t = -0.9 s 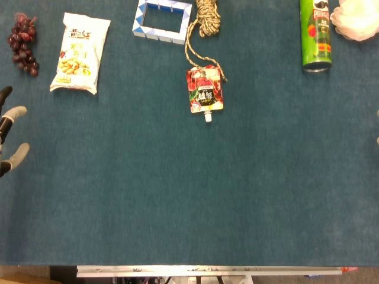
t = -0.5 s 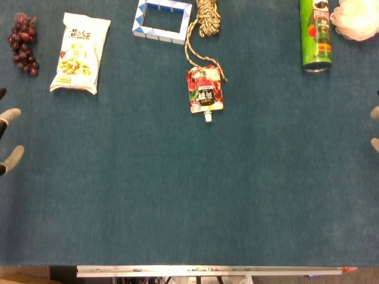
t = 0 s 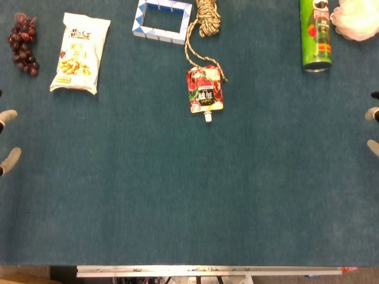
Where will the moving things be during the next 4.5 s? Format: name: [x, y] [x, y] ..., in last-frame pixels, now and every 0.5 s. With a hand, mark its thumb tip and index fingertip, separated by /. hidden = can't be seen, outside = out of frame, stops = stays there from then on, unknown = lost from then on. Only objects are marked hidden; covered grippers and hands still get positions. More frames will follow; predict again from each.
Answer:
left hand: [18, 150]/[15, 113] [25, 150]/[24, 114] [28, 148]/[26, 111] [10, 136]/[23, 99] [10, 140]/[24, 97] [12, 143]/[26, 97] [30, 149]/[51, 105] [68, 165]/[104, 128] [98, 196]/[147, 172] [106, 219]/[159, 206]
right hand: [370, 143]/[367, 117] [373, 142]/[371, 117] [373, 140]/[372, 115] [378, 142]/[374, 105] [378, 137]/[373, 93] [378, 133]/[371, 86] [362, 140]/[338, 100] [322, 159]/[281, 131] [290, 185]/[241, 171] [283, 200]/[232, 190]

